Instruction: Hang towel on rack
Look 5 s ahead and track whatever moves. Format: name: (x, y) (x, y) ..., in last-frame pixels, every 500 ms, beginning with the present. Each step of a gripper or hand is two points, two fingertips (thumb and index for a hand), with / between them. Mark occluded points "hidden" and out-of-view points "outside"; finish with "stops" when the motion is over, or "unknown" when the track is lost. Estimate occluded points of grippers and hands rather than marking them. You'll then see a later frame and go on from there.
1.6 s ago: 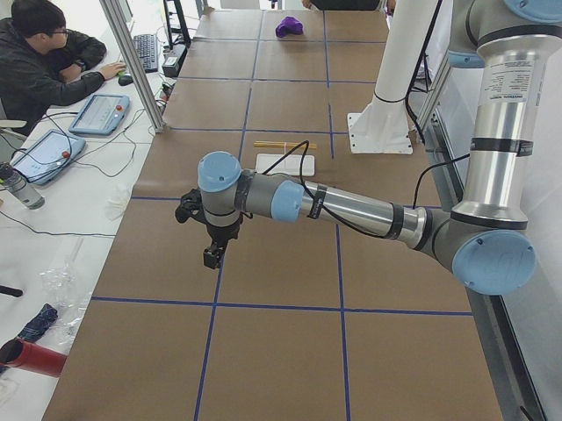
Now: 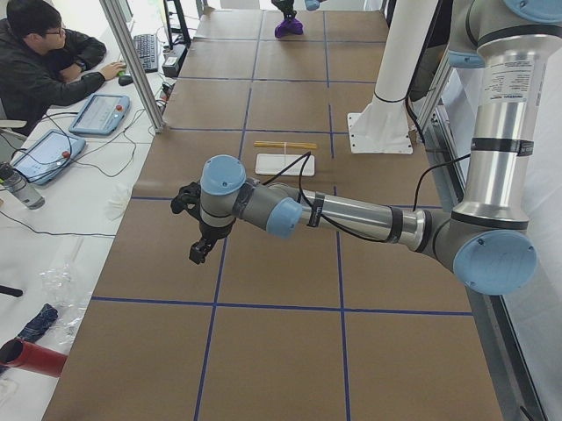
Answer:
purple towel: (289, 27) (278, 32) (268, 36) (258, 41) (259, 58) (265, 74) (276, 85) (282, 91) stops
hand on the left: (63, 74)/(65, 82) (63, 74)/(65, 82) (63, 74)/(65, 82) (63, 74)/(65, 82) (63, 74)/(65, 82) (72, 70)/(76, 76) (89, 64)/(98, 62) (99, 61)/(109, 56) (100, 61)/(110, 57) (74, 70)/(79, 75) (64, 74)/(67, 82)
robot's left gripper: (201, 260)/(222, 237) (201, 259)/(222, 236) (197, 247)/(220, 226) (196, 215)/(215, 192) (212, 159)/(219, 134) (241, 120)/(237, 97) (256, 111)/(248, 93) (267, 104)/(257, 88) (273, 97)/(262, 83) (275, 94)/(264, 81) (270, 87)/(269, 86)
robot's right gripper: (289, 22)/(285, 18) (281, 20)/(281, 20) (264, 15)/(264, 15) (257, 25)/(257, 24) (259, 47)/(259, 47) (264, 61)/(264, 61) (277, 71)/(276, 71) stops

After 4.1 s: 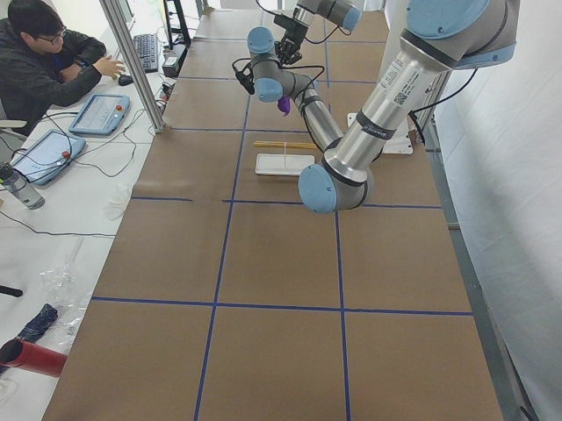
purple towel: (283, 91) (282, 90) (281, 90) (280, 105) (278, 124) (276, 143) (277, 150) stops
hand on the left: (100, 61)/(111, 57) (68, 72)/(72, 80) (64, 74)/(67, 82) (67, 72)/(70, 80) (71, 70)/(75, 77) (76, 68)/(80, 73) stops
hand on the right: (116, 61)/(125, 64) (115, 61)/(124, 64) (109, 60)/(118, 63) (104, 61)/(112, 65) (99, 63)/(107, 67) (95, 64)/(101, 69) stops
robot's left gripper: (274, 96)/(262, 82) (274, 93)/(264, 82) (270, 87)/(269, 86) (270, 91)/(270, 90) (270, 106)/(270, 105) (276, 137)/(275, 136) (276, 166)/(276, 165) (273, 178)/(271, 163) (247, 215)/(256, 194) (224, 263)/(240, 240) (236, 298)/(249, 270)
robot's right gripper: (279, 73)/(278, 73) (278, 73)/(278, 72) (277, 72)/(277, 72) (279, 74)/(276, 71) (281, 71)/(271, 61) (267, 63)/(260, 52) (262, 51)/(254, 41) (261, 47)/(254, 37) (265, 28)/(259, 19) (277, 8)/(272, 0) (284, 5)/outside

